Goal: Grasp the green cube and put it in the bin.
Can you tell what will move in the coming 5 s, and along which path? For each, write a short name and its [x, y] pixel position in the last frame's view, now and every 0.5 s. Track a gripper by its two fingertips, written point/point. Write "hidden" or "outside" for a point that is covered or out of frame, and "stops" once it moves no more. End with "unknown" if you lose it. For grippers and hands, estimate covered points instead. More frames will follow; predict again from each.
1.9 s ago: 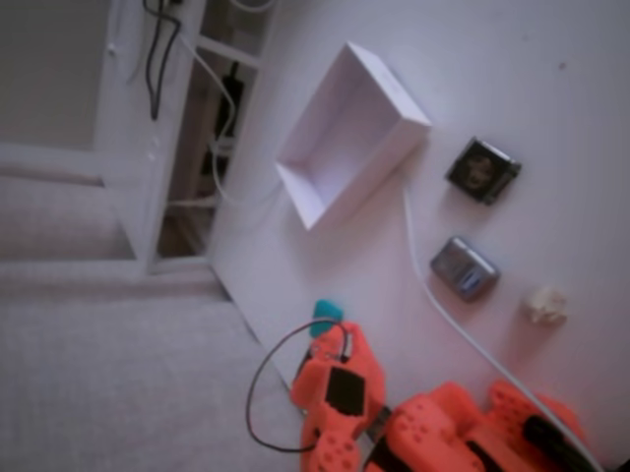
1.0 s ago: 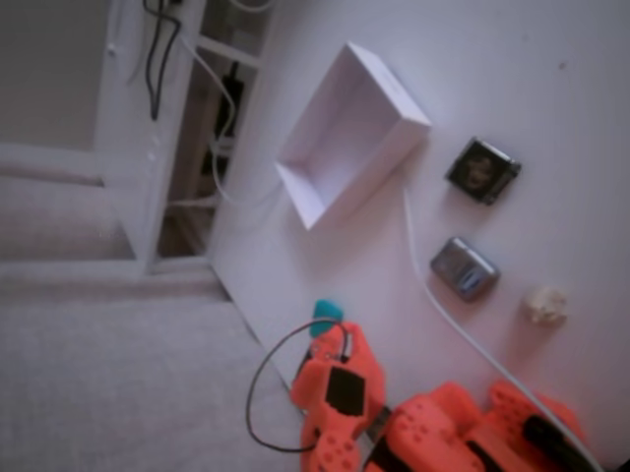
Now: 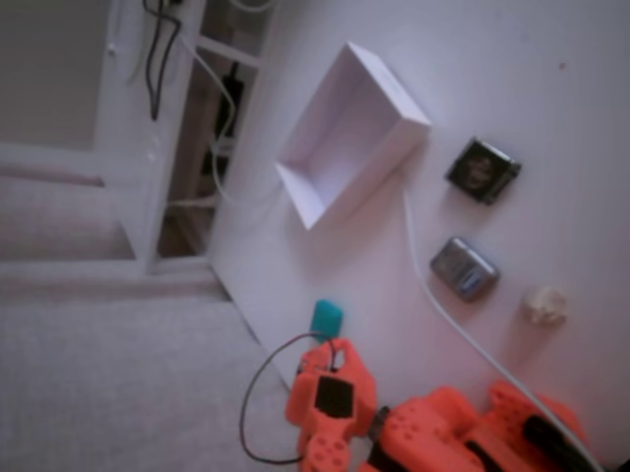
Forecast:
green cube: [326, 323] [326, 323] [326, 323] [326, 323] [326, 322] [325, 322] [324, 322] [327, 323] [329, 324] [275, 285] [245, 208]
orange gripper: [339, 340]/[346, 342] [333, 351]/[341, 353] [319, 357]/[342, 361] [246, 340]/[323, 357] [283, 302]/[342, 332] [290, 305]/[345, 330] [301, 310]/[347, 331] [314, 316]/[344, 332] [318, 317]/[344, 331] [265, 278]/[291, 289] [220, 200]/[259, 214]

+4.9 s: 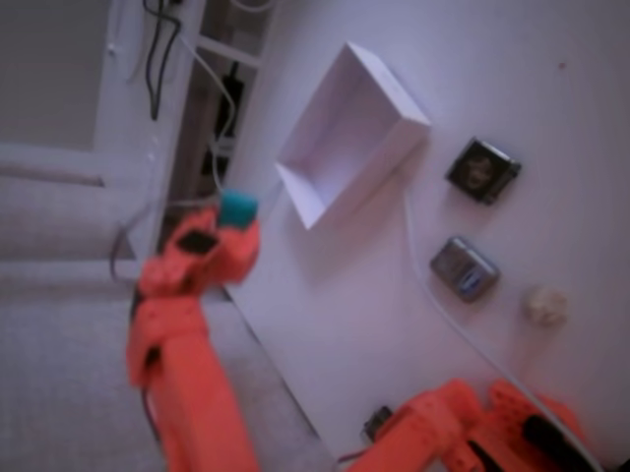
green cube: [236, 214] [282, 184] [328, 154] [338, 147] stops
orange gripper: [222, 206]/[256, 219] [211, 172]/[272, 191] [199, 137]/[289, 163] [91, 277]/[210, 267] [181, 330]/[285, 318] [293, 329]/[348, 332] [344, 333]/[359, 335] [351, 334]/[359, 335] stops

